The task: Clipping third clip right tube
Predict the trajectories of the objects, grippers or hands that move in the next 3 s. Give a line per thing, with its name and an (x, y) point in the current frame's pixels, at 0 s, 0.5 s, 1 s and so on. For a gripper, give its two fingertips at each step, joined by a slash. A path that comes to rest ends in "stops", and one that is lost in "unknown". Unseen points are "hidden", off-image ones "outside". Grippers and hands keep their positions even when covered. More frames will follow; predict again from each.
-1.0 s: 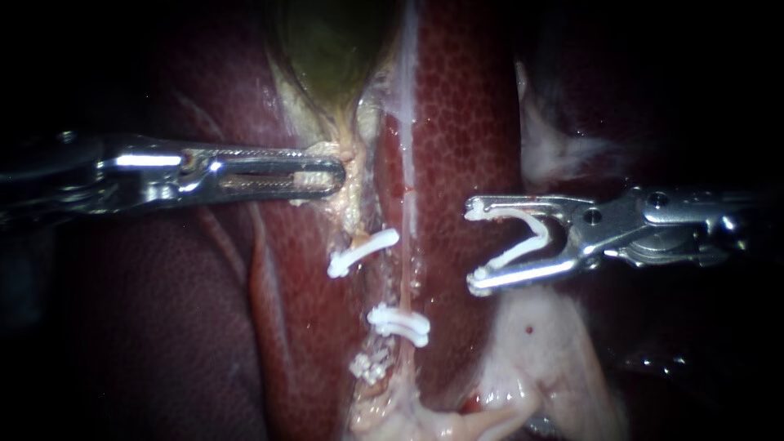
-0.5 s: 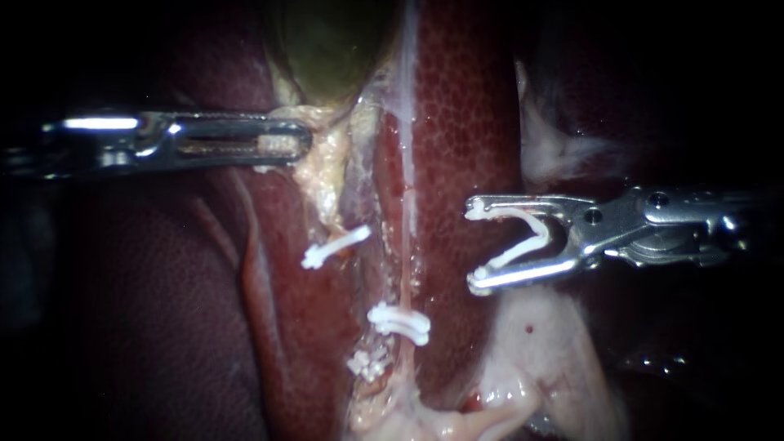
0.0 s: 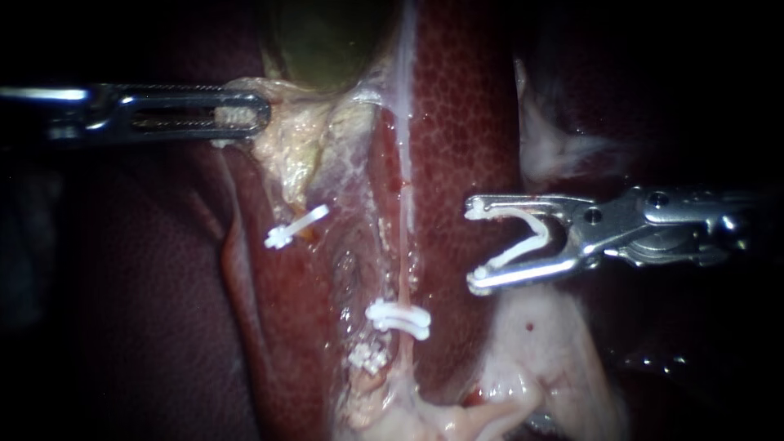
white polymer clip: (507, 243) (478, 250) (441, 264) (416, 274) (403, 279) (391, 282) (388, 279)
right gripper: (468, 203)/(469, 285) (440, 216)/(439, 292) (410, 236)/(406, 299) (391, 246)/(380, 304) (374, 257)/(367, 305) (359, 268)/(356, 304) (355, 279)/(354, 290)

